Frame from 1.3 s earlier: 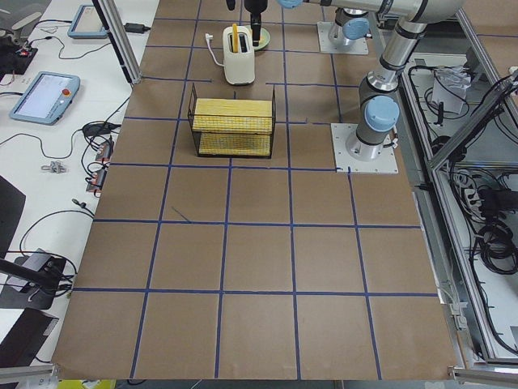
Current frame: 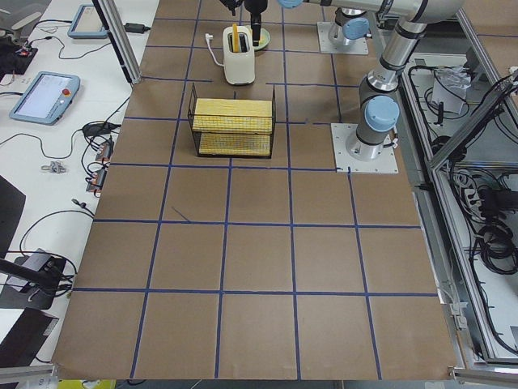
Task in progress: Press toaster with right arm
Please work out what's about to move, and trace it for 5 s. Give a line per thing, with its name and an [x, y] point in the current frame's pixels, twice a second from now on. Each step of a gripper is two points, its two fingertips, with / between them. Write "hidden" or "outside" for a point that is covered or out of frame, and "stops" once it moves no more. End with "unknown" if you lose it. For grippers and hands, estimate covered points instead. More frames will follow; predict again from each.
left gripper: [233, 15]/[235, 15] [233, 21]/[234, 21] [232, 28]/[234, 28] [234, 35]/[236, 35] [235, 37]/[236, 37] [236, 38]/[237, 38] [236, 39]/[238, 39] [232, 31]/[234, 31] [231, 20]/[232, 20] [231, 10]/[232, 10] [231, 10]/[232, 10]

